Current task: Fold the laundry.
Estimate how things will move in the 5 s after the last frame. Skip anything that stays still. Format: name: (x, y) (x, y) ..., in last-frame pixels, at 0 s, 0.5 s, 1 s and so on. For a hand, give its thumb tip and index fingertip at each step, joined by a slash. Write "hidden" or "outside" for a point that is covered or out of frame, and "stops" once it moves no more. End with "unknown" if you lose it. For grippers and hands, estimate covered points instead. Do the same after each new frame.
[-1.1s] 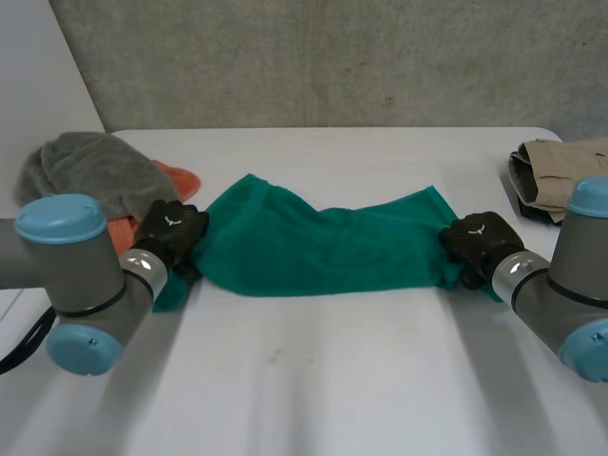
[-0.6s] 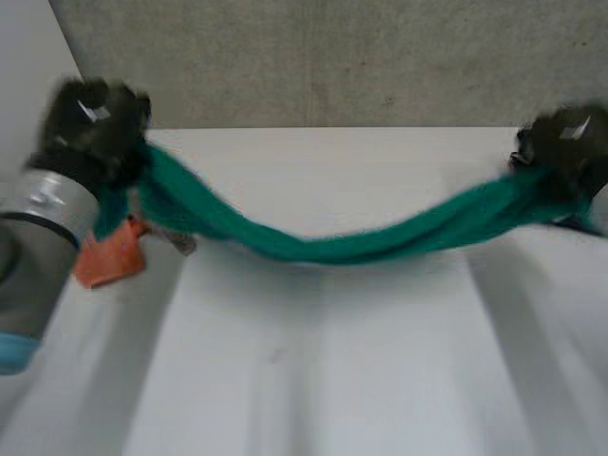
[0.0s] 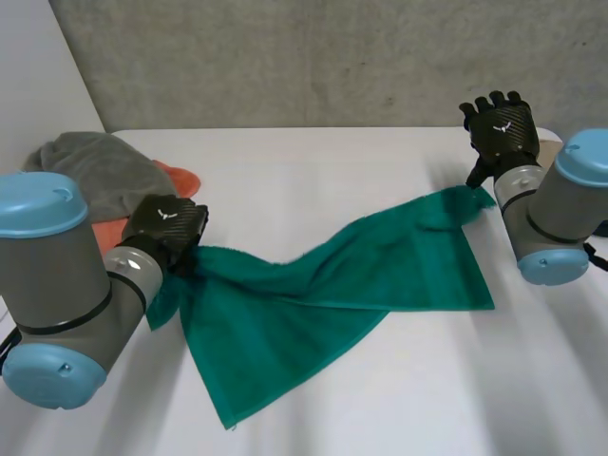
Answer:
green towel: (312, 292) (306, 285) (301, 279) (297, 270) (303, 258) (324, 249) (329, 247) (330, 246) (330, 246) (333, 249) (335, 251)
left robot hand: (190, 272)/(197, 249) (188, 246)/(195, 220) (185, 226)/(192, 197) (181, 215)/(189, 185) (180, 220)/(189, 192) (182, 276)/(190, 251) (172, 299)/(182, 268) (159, 315)/(172, 275) (146, 330)/(163, 282) (142, 340)/(162, 290) (150, 328)/(168, 287)
right robot hand: (471, 185)/(465, 106) (436, 260)/(424, 195) (409, 313)/(394, 262) (411, 279)/(398, 243) (419, 261)/(403, 235) (430, 283)/(410, 257) (446, 283)/(426, 256) (464, 277)/(444, 249) (482, 271)/(463, 243) (496, 277)/(478, 253) (504, 283)/(487, 262)

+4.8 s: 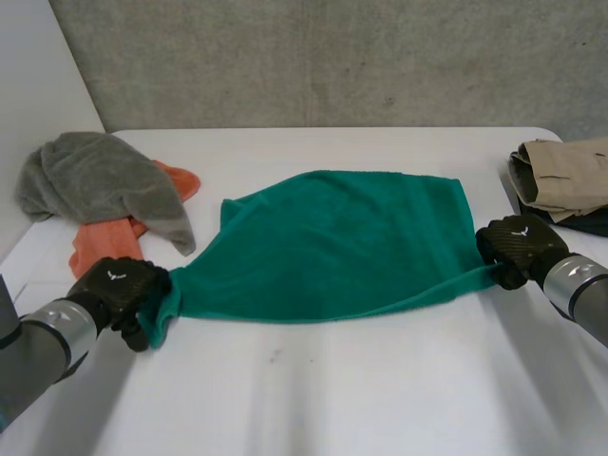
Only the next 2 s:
green towel: (334, 251) (335, 252) (323, 152) (329, 138) (321, 105)
left robot hand: (141, 346)/(163, 294) (163, 300)/(175, 276) (46, 118)/(40, 84) (106, 40)/(114, 11) (133, 127)/(139, 105)
right robot hand: (504, 282)/(487, 261) (503, 284)/(487, 264) outside (584, 31)/(577, 3) (543, 118)/(532, 93)

